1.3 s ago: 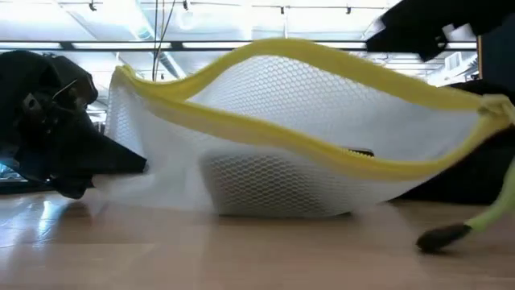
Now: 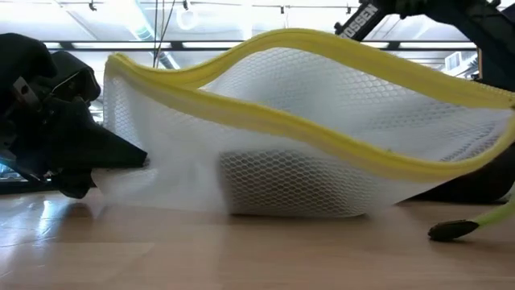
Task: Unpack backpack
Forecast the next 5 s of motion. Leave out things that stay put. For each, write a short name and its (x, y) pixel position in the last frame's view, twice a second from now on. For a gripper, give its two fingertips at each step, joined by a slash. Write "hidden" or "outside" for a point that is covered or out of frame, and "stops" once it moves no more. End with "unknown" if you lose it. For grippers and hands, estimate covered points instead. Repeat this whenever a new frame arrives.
white mesh pouch with yellow zipper: (296, 129) (297, 128) (298, 128) (299, 127) (301, 126) (301, 125) (301, 124) (301, 123) (296, 117) (294, 113) (294, 113)
black calculator: (299, 182) (304, 182) (308, 182) (312, 182) (319, 182) (323, 181) (325, 181) (326, 181) (350, 184) (363, 186) (361, 185)
robot's left gripper: (147, 165)/(147, 165) (148, 163)/(148, 163) (150, 161)/(150, 161) (149, 160)/(149, 160) (148, 160)/(148, 160) (148, 157)/(148, 157) (149, 155)/(149, 155) (150, 151)/(150, 151) (148, 120)/(148, 120) (115, 153)/(115, 153) (116, 154)/(116, 154)
robot's right gripper: (223, 176)/(226, 174) (229, 188)/(231, 185) (240, 188)/(240, 187) (232, 175)/(232, 174) (224, 182)/(227, 179) (231, 194)/(231, 193) (253, 179)/(253, 179) (262, 99)/(262, 99) (264, 172)/(263, 171) (254, 178)/(251, 178) (253, 207)/(251, 205)

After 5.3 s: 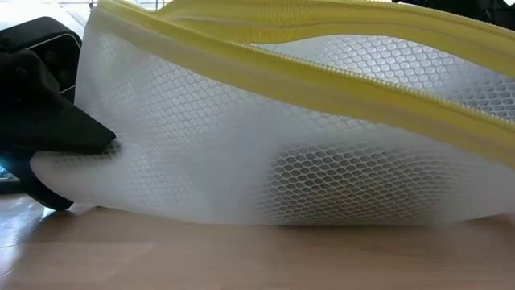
white mesh pouch with yellow zipper: (294, 113) (299, 116) (306, 110) (315, 106) (319, 108) (315, 114) (311, 119) (308, 124) (305, 127) (305, 124) (306, 121)
black calculator: (360, 185) (363, 185) (365, 184) (364, 182) (363, 182) (360, 182) (357, 182) (351, 182) stops
black pen: hidden hidden hidden hidden hidden hidden (330, 123) (300, 122) (278, 124) (274, 128) (274, 127)
robot's left gripper: (116, 155)/(116, 155) (123, 155)/(123, 155) (144, 138)/(144, 138) (161, 113)/(161, 113) (171, 113)/(171, 113) (186, 114)/(186, 114) (186, 111)/(186, 111) (185, 110)/(185, 110) (187, 96)/(187, 96) stops
robot's right gripper: (257, 212)/(257, 211) (254, 140)/(254, 140) (281, 42)/(281, 42) outside outside outside (388, 144)/(388, 144) (326, 119)/(326, 119) (317, 152)/(317, 153) (320, 91)/(315, 111) (273, 26)/(273, 38)

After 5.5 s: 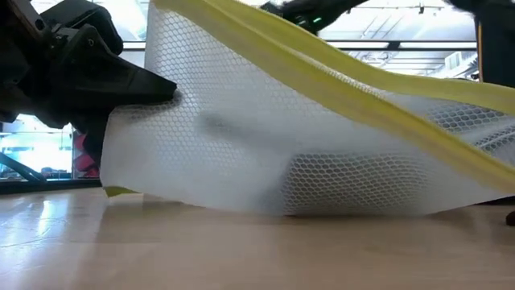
white mesh pouch with yellow zipper: (306, 118) (306, 116) (307, 119) (306, 121) (306, 121) (304, 120) (293, 118) (286, 153) (282, 189) stops
black calculator: (351, 183) (351, 183) (348, 184) (348, 184) (346, 184) (344, 184) (342, 182) stops
black pen: (272, 144) (272, 175) (263, 179) (260, 181) (258, 181) (254, 181) hidden hidden (240, 179) stops
robot's left gripper: (180, 99)/(180, 99) (178, 101)/(178, 101) (173, 118)/(173, 118) (167, 126)/(167, 126) (167, 128)/(167, 128) (169, 136)/(159, 121) (129, 144)/(62, 90) (136, 64)/(102, 27) outside stops
robot's right gripper: (234, 95)/(236, 100) (238, 148)/(240, 151) (236, 111)/(237, 113) (224, 155)/(226, 156) (230, 161)/(233, 163) (245, 81)/(245, 87) (244, 35)/(243, 43) (247, 36)/(246, 44) (253, 21)/(249, 31) outside/(242, 14) outside

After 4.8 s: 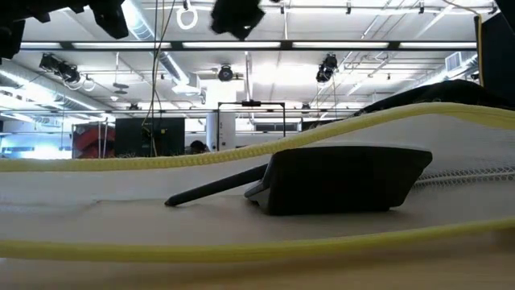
robot's left gripper: outside (158, 1)/outside outside outside (160, 3)/outside (157, 36)/(149, 24) (156, 48)/(146, 40) (157, 38)/(147, 32) (158, 50)/(149, 47) (157, 49)/(148, 47) (161, 16)/(153, 9)
robot's right gripper: (231, 10)/(225, 24) outside (149, 67)/(149, 72) (152, 81)/(151, 86) (151, 79)/(150, 84) (158, 93)/(158, 97) (187, 140)/(188, 140) (199, 150)/(200, 150) stops

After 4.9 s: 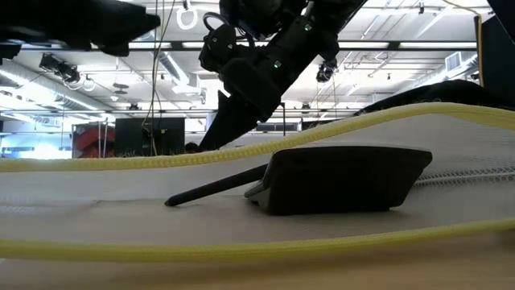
robot's left gripper: (161, 22)/(152, 15) (161, 16)/(153, 9) (161, 16)/(153, 9) (162, 17)/(154, 12) (171, 21)/(171, 17) (174, 90)/(180, 92) (166, 143)/(168, 146) (185, 112)/(187, 115) (196, 136)/(194, 141) (203, 149)/(195, 153) (186, 173)/(177, 175)
robot's right gripper: (201, 152)/(202, 152) (201, 152)/(202, 152) (202, 152)/(202, 152) (208, 157)/(209, 157) (208, 158)/(208, 158) (222, 166)/(222, 166) (228, 168)/(228, 168) (234, 127)/(234, 127) (268, 98)/(268, 98) stops

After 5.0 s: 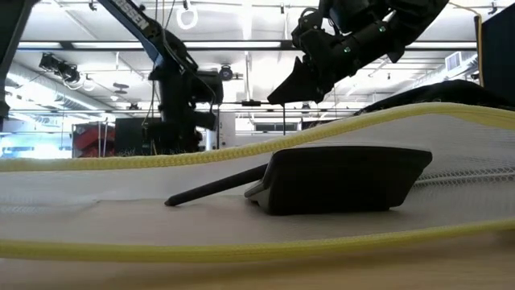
white mesh pouch with yellow zipper: (282, 189) (282, 189) (282, 189) (282, 189) (282, 189) (282, 189) (282, 189) (282, 189) (282, 189) (282, 189) (273, 178)
pink sticky-note pack: hidden hidden hidden (177, 102) (202, 24) (234, 36) (262, 39) (275, 41) (277, 41) hidden hidden
robot's left gripper: (186, 173)/(177, 175) (186, 191)/(176, 195) (176, 180)/(166, 182) (175, 120)/(162, 107) (204, 60)/(184, 19) (231, 75)/(219, 29) (262, 72)/(255, 23) (272, 74)/(268, 28) (264, 75)/(263, 22) (237, 68)/(233, 31) (262, 45)/(267, 7)
robot's right gripper: (269, 100)/(269, 101) (269, 100)/(269, 101) (269, 101)/(269, 102) (276, 98)/(276, 99) (291, 49)/(289, 49) (300, 16)/(290, 17) (305, 16)/(283, 19) (300, 6)/(289, 9) (301, 15)/(297, 15) outside outside

